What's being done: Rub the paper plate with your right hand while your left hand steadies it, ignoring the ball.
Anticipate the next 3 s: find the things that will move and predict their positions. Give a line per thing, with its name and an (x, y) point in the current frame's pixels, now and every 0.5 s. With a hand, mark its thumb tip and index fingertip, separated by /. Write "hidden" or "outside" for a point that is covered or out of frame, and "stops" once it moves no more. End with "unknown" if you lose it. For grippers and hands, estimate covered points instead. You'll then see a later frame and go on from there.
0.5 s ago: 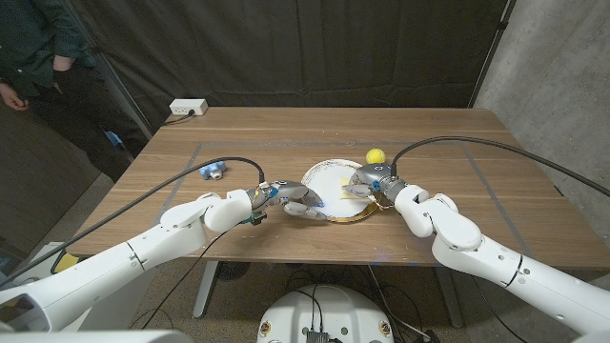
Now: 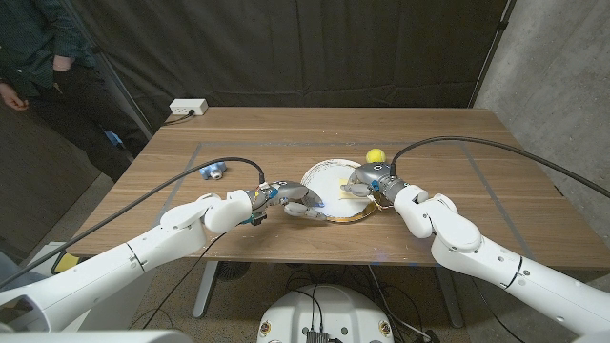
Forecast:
left robot hand: (324, 205)/(327, 216) (323, 193)/(324, 195) (322, 181)/(321, 175) (308, 155)/(307, 148) (296, 148)/(296, 140) (284, 147)/(286, 138) (273, 147)/(275, 136)
right robot hand: (341, 187)/(347, 185) (345, 177)/(351, 174) (349, 167)/(355, 163) (364, 153)/(368, 150) (374, 151)/(378, 146) (383, 151)/(386, 146) (391, 152)/(395, 145)

